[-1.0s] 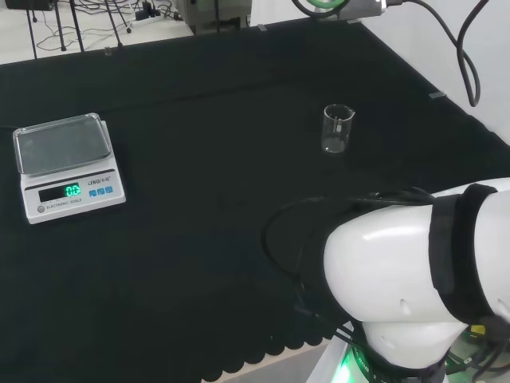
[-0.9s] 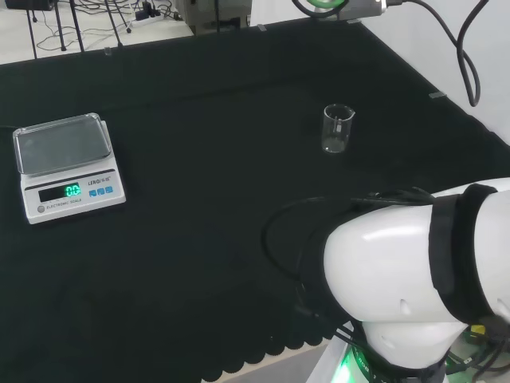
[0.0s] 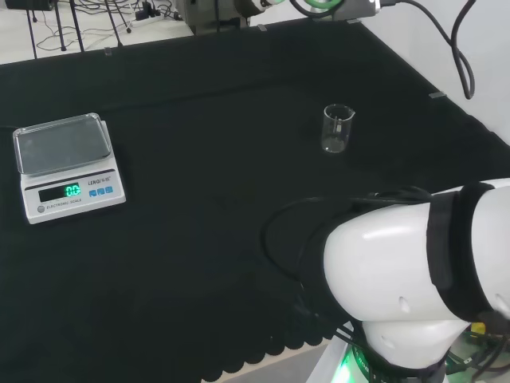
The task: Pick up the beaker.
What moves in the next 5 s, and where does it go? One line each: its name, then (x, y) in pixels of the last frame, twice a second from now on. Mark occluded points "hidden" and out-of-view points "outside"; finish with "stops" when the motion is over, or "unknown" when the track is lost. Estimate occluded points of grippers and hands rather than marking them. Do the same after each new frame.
robot's hand: outside (281, 1) (302, 30) (313, 67) (323, 92) (328, 89) (327, 104) (322, 102) (330, 107) (335, 116) (333, 126)

